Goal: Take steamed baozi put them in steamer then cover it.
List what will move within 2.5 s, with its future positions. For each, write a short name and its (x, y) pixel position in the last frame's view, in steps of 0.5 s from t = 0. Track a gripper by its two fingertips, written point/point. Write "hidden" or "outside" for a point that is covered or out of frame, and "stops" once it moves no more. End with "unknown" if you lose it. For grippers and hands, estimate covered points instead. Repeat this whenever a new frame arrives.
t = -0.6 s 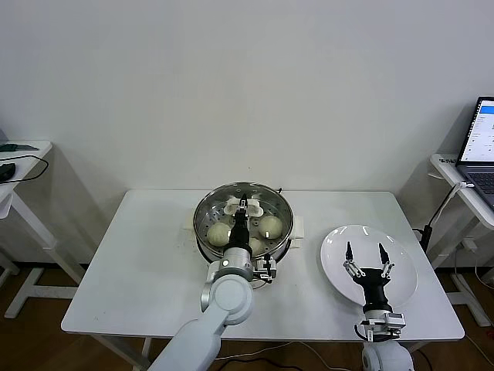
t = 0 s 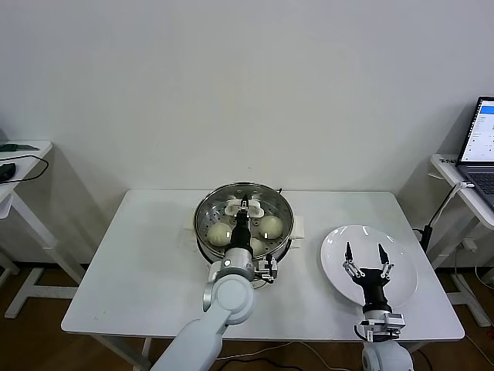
robot's left gripper: (247, 194)/(247, 197) (245, 195)/(245, 198) (241, 190)/(241, 202) (235, 186)/(238, 209) (208, 183)/(224, 207) (153, 203)/(185, 218)

